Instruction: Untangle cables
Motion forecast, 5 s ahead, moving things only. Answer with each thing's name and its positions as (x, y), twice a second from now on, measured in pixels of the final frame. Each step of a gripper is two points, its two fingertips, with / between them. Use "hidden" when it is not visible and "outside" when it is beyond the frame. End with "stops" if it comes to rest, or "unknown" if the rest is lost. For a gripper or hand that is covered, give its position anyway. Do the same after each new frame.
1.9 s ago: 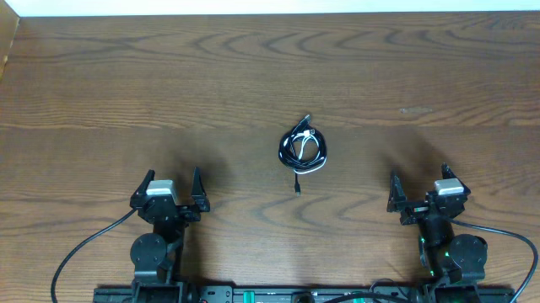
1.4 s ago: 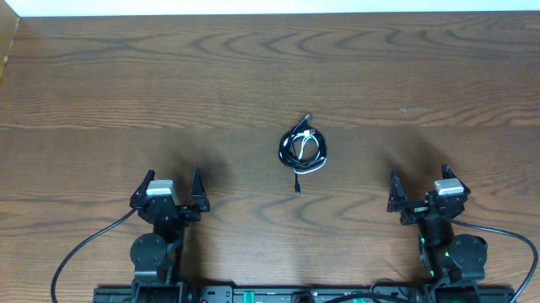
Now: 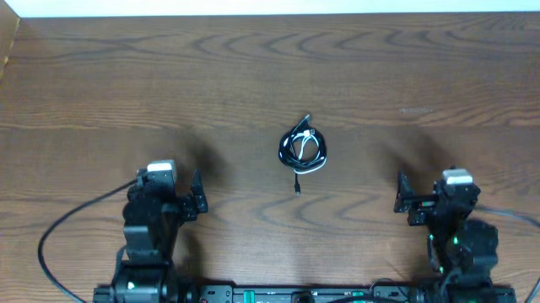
black cable: (301, 150) (301, 150) (301, 150) (301, 150) (301, 150) (302, 151) (306, 151) (315, 146) (323, 142) (298, 135) (284, 139)
white cable: (307, 152) (307, 152) (307, 152) (307, 152) (305, 153) (300, 155) (305, 154) (323, 146) (338, 139) (304, 139) (276, 141)
robot's left gripper: (154, 176)/(196, 174) (169, 183)/(210, 176) (198, 128)/(239, 126) (263, 149)/(290, 145) (284, 156)/(289, 156) (288, 139)/(290, 139) (296, 146)/(298, 146) (312, 138)/(313, 138) (242, 148)/(243, 147) (172, 121)/(173, 120) (290, 95)/(297, 95)
robot's right gripper: (400, 172)/(448, 169) (391, 151)/(437, 147) (385, 143)/(430, 138) (385, 143)/(429, 138) (386, 143)/(428, 138) (332, 144)/(360, 134) (319, 135)/(335, 139) (337, 152)/(337, 152) (368, 115)/(368, 115) (424, 124)/(426, 124) (376, 116)/(397, 121)

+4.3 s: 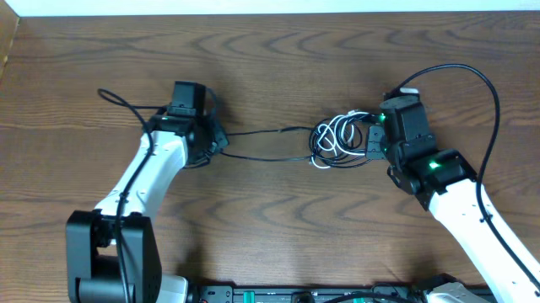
black cable: (325, 142) (258, 125) (323, 162) (323, 162) (322, 157) (295, 129) (280, 125) (274, 128) (275, 130) (292, 128) (323, 128)
white cable: (338, 139) (253, 138) (310, 146) (311, 146) (307, 147) (295, 139) (285, 135) (278, 133) (276, 133) (298, 126) (337, 122)
robot's left gripper: (213, 145)/(214, 144) (268, 96)/(269, 96) (230, 124)/(258, 120) (279, 146)/(301, 143) (301, 112)/(303, 112) (240, 67)/(242, 67) (207, 95)/(208, 95) (166, 124)/(168, 124) (187, 143)/(188, 142) (189, 139)/(191, 139) (180, 111)/(181, 110)
robot's right gripper: (386, 129)/(386, 129) (380, 115)/(399, 119) (368, 119)/(395, 123) (354, 130)/(380, 133) (348, 131)/(376, 133) (330, 136)/(355, 136) (338, 121)/(356, 123) (319, 100)/(343, 102) (286, 121)/(308, 121) (293, 135)/(293, 135) (380, 107)/(380, 107)

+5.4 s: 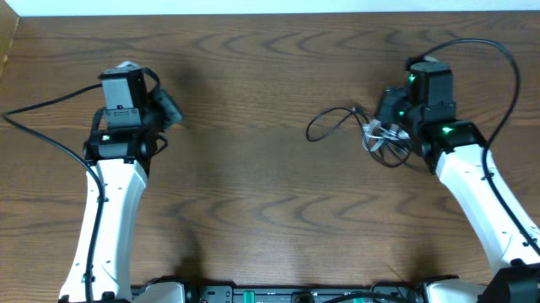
black cable: (371, 137) (333, 155) (326, 159) (325, 160) (319, 161) (305, 157) (273, 144) (269, 148) stops
white cable: (383, 136) (332, 157) (322, 161) (322, 161) (321, 162) (313, 156) (273, 143) (267, 146) stops
robot's left gripper: (162, 103)/(164, 102) (216, 113)/(227, 109) (266, 134)/(291, 132) (296, 148)/(317, 150) (296, 127)/(297, 127) (209, 70)/(211, 69) (180, 97)/(181, 96) (214, 114)/(215, 113) (214, 131)/(235, 123) (226, 122)/(250, 115) (241, 137)/(256, 135)
robot's right gripper: (380, 90)/(380, 90) (346, 111)/(357, 112) (352, 121)/(374, 123) (352, 122)/(374, 125) (350, 122)/(376, 125) (341, 131)/(368, 134) (321, 121)/(346, 127) (284, 132)/(302, 132) (325, 120)/(325, 120) (308, 118)/(328, 117) (322, 121)/(343, 121)

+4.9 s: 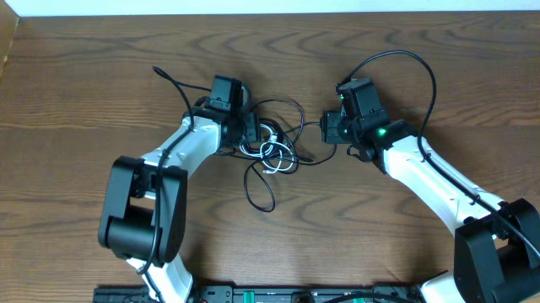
black cable: (271, 150) (274, 141) (278, 119) (278, 112) (286, 118) (283, 118) stops
white cable: (267, 147) (268, 137) (272, 131) (290, 119) (291, 129) (291, 132) (295, 134) (294, 138) (287, 142) (281, 145) (284, 147)
robot's left gripper: (238, 134)/(258, 132) (252, 110)/(253, 110) (253, 116)/(254, 116) (284, 102)/(285, 102) (301, 124)/(302, 124) (259, 113)/(260, 113) (286, 112)/(286, 112) (285, 105)/(285, 105) (280, 105)/(281, 105) (274, 105)/(275, 105) (270, 107)/(271, 107)
robot's right gripper: (322, 121)/(343, 121) (326, 122)/(348, 123) (324, 117)/(349, 118) (305, 130)/(316, 129) (349, 129)/(350, 130) (338, 116)/(354, 119) (298, 132)/(309, 131) (304, 138)/(314, 137) (305, 139)/(314, 138) (310, 149)/(322, 146) (313, 149)/(327, 145)

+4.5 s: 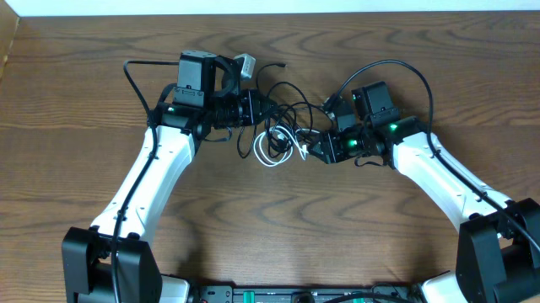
white cable: (281, 145) (284, 147) (287, 149) (286, 148) (283, 146) (285, 145) (306, 128) (346, 105) (378, 106) (384, 120) (498, 165)
robot's left gripper: (274, 105)/(275, 105) (270, 107)/(271, 107) (270, 107)/(271, 106) (276, 100)/(277, 100) (289, 98)/(290, 98) (292, 98)/(292, 98) (258, 123)/(259, 123) (228, 120)/(229, 119) (220, 118)/(221, 118) (216, 119)/(218, 118) (227, 119)/(228, 119)
robot's right gripper: (310, 149)/(322, 146) (313, 149)/(327, 145) (313, 150)/(328, 145) (300, 160)/(320, 151) (302, 149)/(321, 139) (303, 145)/(304, 144) (351, 119)/(351, 119) (476, 72)/(476, 72) (533, 89)/(533, 89) (537, 122)/(537, 122) outside

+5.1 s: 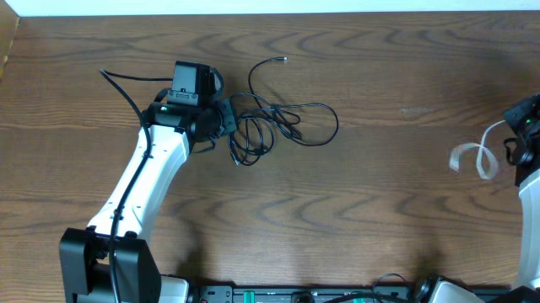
black cable: (273, 122) (274, 122) (274, 123) (275, 125) (278, 130) (281, 135) (283, 138) (296, 135) (324, 128) (334, 127) (334, 127)
white cable: (481, 156) (497, 154) (513, 153) (522, 153) (519, 155) (516, 157) stops
robot's left gripper: (231, 121)/(232, 120) (234, 124)/(236, 124) (234, 124)/(236, 124) (234, 123)/(236, 123) (259, 122)/(261, 122) (291, 114)/(292, 115) (302, 115)/(304, 115) (293, 117)/(299, 119) (260, 123)/(280, 128) (296, 135)/(312, 140) (308, 128)/(321, 124)
robot's right gripper: (536, 111)/(536, 111) outside outside outside (438, 98)/(467, 105) (350, 116)/(381, 109) (304, 123)/(330, 106) (325, 109)/(325, 109) (383, 111)/(383, 111) (374, 121)/(374, 121) (374, 122)/(374, 122)

